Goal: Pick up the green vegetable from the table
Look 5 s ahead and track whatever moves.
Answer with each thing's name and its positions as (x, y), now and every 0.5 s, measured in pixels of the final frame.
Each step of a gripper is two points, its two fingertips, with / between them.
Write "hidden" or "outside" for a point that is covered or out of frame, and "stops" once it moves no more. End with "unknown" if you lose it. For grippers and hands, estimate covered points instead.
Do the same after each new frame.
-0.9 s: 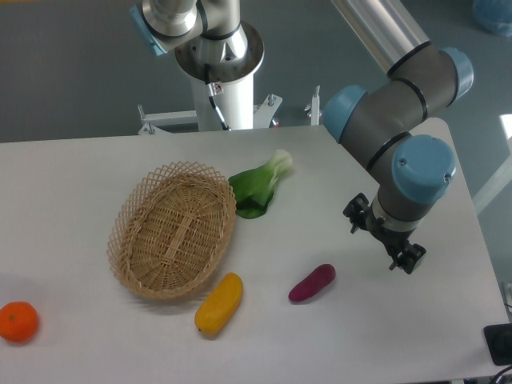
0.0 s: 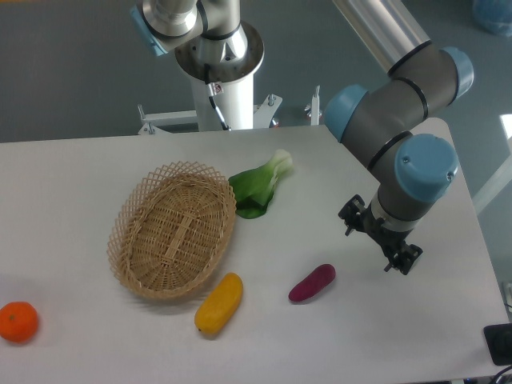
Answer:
green bok choy: (259, 185) (259, 185) (259, 185) (259, 185) (259, 185) (259, 185) (259, 185) (261, 189) (268, 198) (297, 215) (335, 244)
gripper: (387, 267)/(351, 234) (360, 244)/(327, 213) (327, 204)/(296, 176) (307, 181)/(276, 156) (295, 175)/(263, 152) (294, 182)/(263, 160) (292, 186)/(263, 163) (288, 185)/(268, 169) (286, 182)/(285, 182) (319, 194)/(317, 194) (360, 223)/(359, 222)

